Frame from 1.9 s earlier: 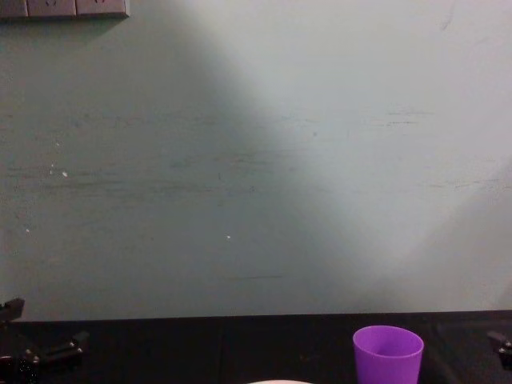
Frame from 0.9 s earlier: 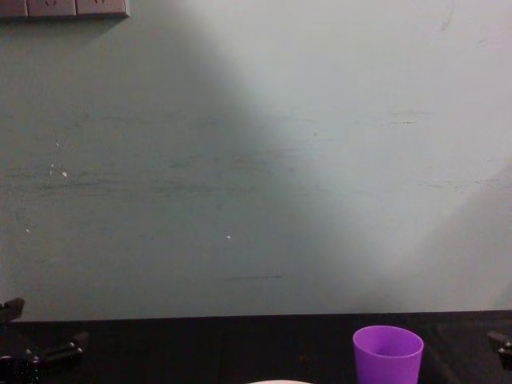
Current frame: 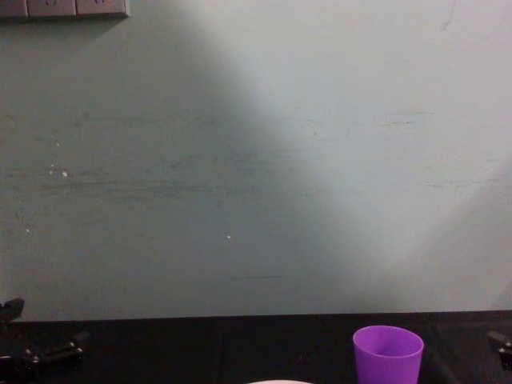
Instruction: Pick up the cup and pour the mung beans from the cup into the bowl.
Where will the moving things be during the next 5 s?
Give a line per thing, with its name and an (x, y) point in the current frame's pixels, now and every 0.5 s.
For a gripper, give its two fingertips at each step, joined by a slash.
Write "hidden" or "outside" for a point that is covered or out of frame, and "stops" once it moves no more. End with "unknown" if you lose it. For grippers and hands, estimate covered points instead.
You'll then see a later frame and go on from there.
purple plastic cup: (388, 371) (388, 371) (388, 371) (388, 371) (388, 371) (388, 371) (388, 370) (389, 363) (406, 335) (422, 306) (423, 300)
right gripper: (491, 338)/(510, 315) (491, 338)/(510, 315) (491, 338)/(510, 315) (432, 382)/(474, 372) (428, 382)/(477, 358) (381, 382)/(435, 348) (352, 370)/(407, 340) (350, 353)/(404, 331) (365, 319)/(422, 302) (379, 286)/(439, 274) (379, 279)/(441, 268)

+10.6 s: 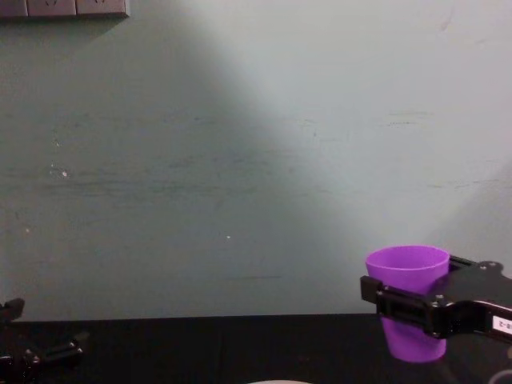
purple plastic cup: (410, 302) (382, 310) (358, 325) (346, 336) (336, 347) (329, 349) (323, 351) (320, 352) stops
right gripper: (365, 288)/(425, 262) (332, 316)/(384, 263) (314, 346)/(354, 273) (305, 366)/(335, 284) (300, 382)/(313, 298) (299, 382)/(297, 307) (298, 382)/(286, 316) (298, 382)/(278, 320) (298, 382)/(274, 323) stops

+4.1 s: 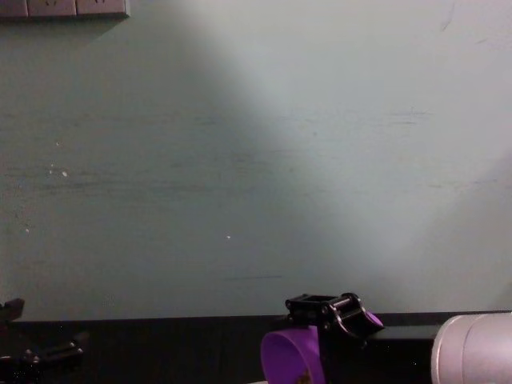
right gripper: (298, 382)/(274, 323) (298, 382)/(273, 324) (298, 382)/(272, 324) (298, 382)/(271, 322) (298, 382)/(270, 318) (298, 382)/(268, 318) (298, 382)/(266, 319) (299, 382)/(265, 323) (300, 382)/(265, 324) (302, 382)/(263, 327) (305, 382)/(262, 329)

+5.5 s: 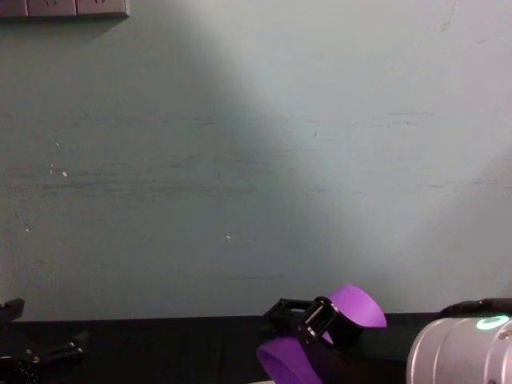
purple plastic cup: (318, 344) (318, 342) (315, 340) (307, 338) (299, 342) (297, 336) (337, 291) (380, 269) (411, 290) (427, 318) (425, 341)
right gripper: (308, 382)/(262, 330) (310, 382)/(261, 330) (310, 382)/(257, 328) (306, 376)/(248, 331) (301, 372)/(239, 344) (299, 368)/(237, 332) (319, 340)/(284, 264) (340, 307)/(357, 228) (359, 300)/(415, 243) (377, 310)/(441, 275) (376, 332)/(437, 302)

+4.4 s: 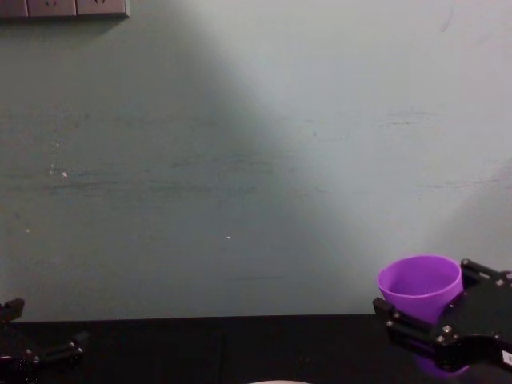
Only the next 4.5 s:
purple plastic cup: (427, 313) (425, 337) (423, 360) (421, 382) stops
right gripper: (377, 306)/(442, 270) (376, 328)/(438, 296) (375, 350)/(434, 323) (374, 372)/(430, 350) (386, 322)/(448, 304) (455, 292)/(500, 275) (487, 316)/(510, 299) (484, 335)/(510, 316) stops

